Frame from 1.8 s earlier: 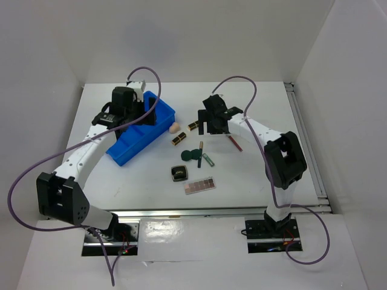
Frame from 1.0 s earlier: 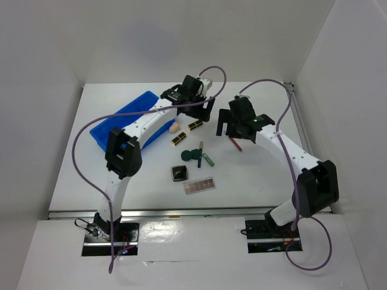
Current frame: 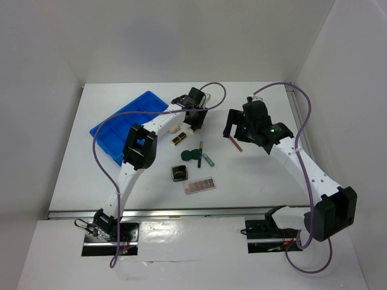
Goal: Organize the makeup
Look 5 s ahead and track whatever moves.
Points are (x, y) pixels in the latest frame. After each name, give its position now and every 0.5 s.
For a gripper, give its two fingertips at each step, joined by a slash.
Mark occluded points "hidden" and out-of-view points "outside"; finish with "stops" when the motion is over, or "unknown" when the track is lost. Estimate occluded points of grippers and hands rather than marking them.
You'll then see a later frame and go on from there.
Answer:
black and gold lipstick: (195, 126) (166, 105) (146, 94) (152, 106) (158, 111) (161, 113) (161, 113) (161, 113) hidden (161, 113) (161, 113)
black and gold lipstick: (178, 138) (178, 138) (178, 138) (178, 138) (178, 138) (178, 138) (178, 138) (178, 139) (184, 129) (157, 104) (153, 103)
robot's left gripper: (193, 125)/(200, 128) (192, 121)/(196, 122) (144, 94)/(148, 91) (151, 102)/(154, 99) (150, 113)/(159, 106) (167, 102)/(177, 101) (175, 136)/(186, 141) (175, 135)/(185, 139) (180, 137)/(185, 139) (153, 92)/(158, 91) (152, 100)/(156, 97)
robot's right gripper: (224, 132)/(245, 136) (225, 132)/(245, 137) (225, 132)/(245, 137) (224, 133)/(245, 137) (225, 133)/(245, 138) (225, 139)/(245, 143) (225, 142)/(245, 147) (225, 143)/(245, 148) (226, 143)/(246, 148) stops

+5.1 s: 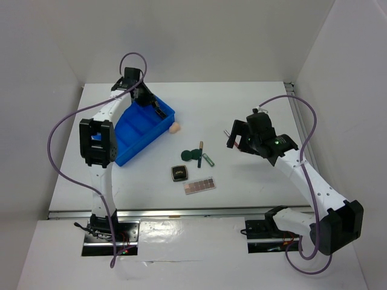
black and gold lipstick: (155, 105) (151, 107) (151, 113) stops
dark green round puff: (195, 154) (195, 154) (195, 154) (195, 154) (196, 154) (199, 150) (197, 149) (197, 144) hidden hidden (152, 123)
robot's left gripper: (152, 103)/(155, 100) (150, 108)/(156, 103) (159, 103)/(164, 101) (190, 143)/(199, 145) (196, 148)/(204, 148) (199, 145)/(207, 146) (200, 144)/(201, 144) (202, 134)/(202, 134) (156, 99)/(156, 99) (143, 110)/(143, 110) (142, 112)/(152, 110)

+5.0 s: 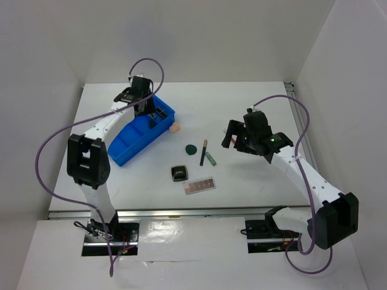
dark green round puff: (191, 149) (191, 149) (192, 149) (179, 121) (137, 112) (144, 124) stops
black square compact: (180, 173) (180, 173) (180, 173) (180, 173) (180, 173) (180, 173) (180, 173) (180, 173) (179, 173) (178, 172) (136, 126)
robot's left gripper: (142, 112)/(152, 110) (184, 139)/(198, 141) (188, 150)/(190, 150) (176, 120)/(176, 120) (135, 111)/(135, 111) (133, 119)/(142, 114) (177, 148)/(193, 150) (171, 172)/(191, 173) (168, 176)/(187, 175) (171, 174)/(187, 173) (137, 128)/(152, 121)

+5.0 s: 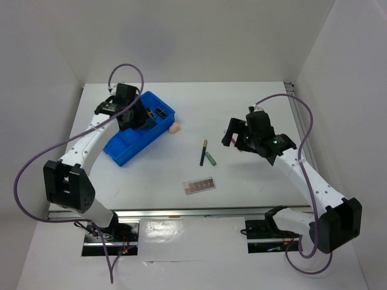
black square compact: (133, 123) (125, 125) (129, 134) stops
eyeshadow palette: (200, 185) (200, 185) (200, 185) (200, 185) (200, 185) (200, 185) (199, 185) (198, 184) (187, 172) (135, 130) (111, 130)
robot's left gripper: (131, 126)/(145, 118) (119, 130)/(132, 121) (120, 132)/(133, 123) (133, 125)/(148, 120) (176, 166)/(192, 175) (187, 178)/(199, 193) (191, 176)/(201, 191) (193, 179)/(199, 190) (181, 165)/(191, 174) (120, 127)/(132, 122) (104, 134)/(112, 125)
robot's right gripper: (223, 140)/(242, 145) (221, 142)/(241, 146) (221, 142)/(240, 146) (221, 142)/(240, 146) (226, 139)/(246, 144) (248, 142)/(266, 154) (256, 138)/(274, 152) (255, 137)/(273, 150) (255, 135)/(273, 148) (254, 131)/(271, 144) (252, 134)/(269, 146)

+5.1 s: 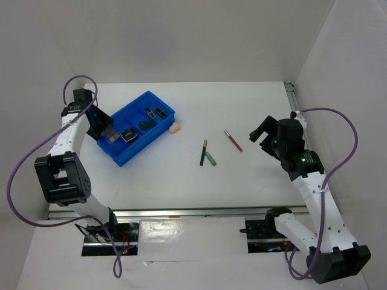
blue divided tray: (132, 128) (132, 128) (132, 128) (132, 128) (132, 128) (132, 128) (136, 127) (145, 126) (150, 126) stops
black and gold lipstick: (161, 113) (161, 113) (161, 113) (161, 113) (161, 113) (161, 113) (162, 112) (166, 109) (169, 108) (168, 108) (167, 106)
black and gold lipstick: (151, 113) (151, 113) (151, 113) (151, 113) (151, 113) (151, 113) (152, 112) (156, 110) (158, 109) stops
dark green round puff: (152, 123) (152, 123) (152, 123) (152, 123) (152, 123) (152, 123) (154, 122) (158, 120) (162, 120) stops
dark green round puff: (143, 125) (143, 125) (143, 125) (143, 125) (143, 125) (143, 125) (145, 124) (149, 122) hidden (154, 121) (153, 119)
black square compact: (129, 135) (129, 135) (129, 135) (129, 135) (129, 135) (129, 135) (131, 133) (138, 132) (141, 133) (141, 132) (139, 128)
eyeshadow palette: (108, 130) (108, 138) (112, 143) (113, 144) (113, 144) (113, 144) (116, 143) (122, 143) (128, 143) stops
robot's left gripper: (103, 136)/(111, 126) (103, 143)/(111, 133) (103, 143)/(112, 132) (107, 140)/(116, 132) (120, 121)/(131, 119) (120, 127)/(133, 127) (121, 133)/(136, 133) (139, 135)/(153, 134) (143, 129)/(157, 130) (132, 131)/(149, 136) (132, 131)/(147, 135)
robot's right gripper: (252, 134)/(269, 146) (251, 134)/(268, 146) (250, 133)/(267, 146) (249, 133)/(266, 145) (247, 132)/(264, 144) (243, 129)/(261, 140) (242, 127)/(259, 138) (240, 127)/(257, 138) (238, 127)/(255, 137) (237, 126)/(254, 136) (235, 123)/(252, 133)

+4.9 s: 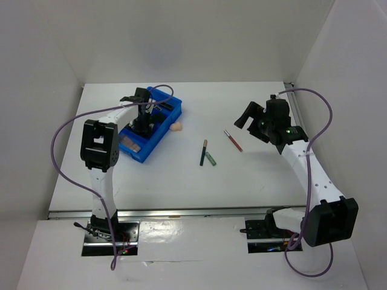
black square compact: (140, 129) (136, 127) (132, 125) (132, 125) (132, 124) (133, 124) (134, 123) (133, 122) (133, 122) (129, 123) (129, 123)
robot's left gripper: (133, 132)/(147, 136) (132, 130)/(145, 133) (138, 125)/(138, 125) (127, 121)/(139, 122) (134, 127)/(143, 127) (137, 129)/(146, 130) (126, 117)/(139, 117) (129, 124)/(141, 125) (135, 124)/(146, 124) (130, 127)/(142, 127) (124, 110)/(136, 109)

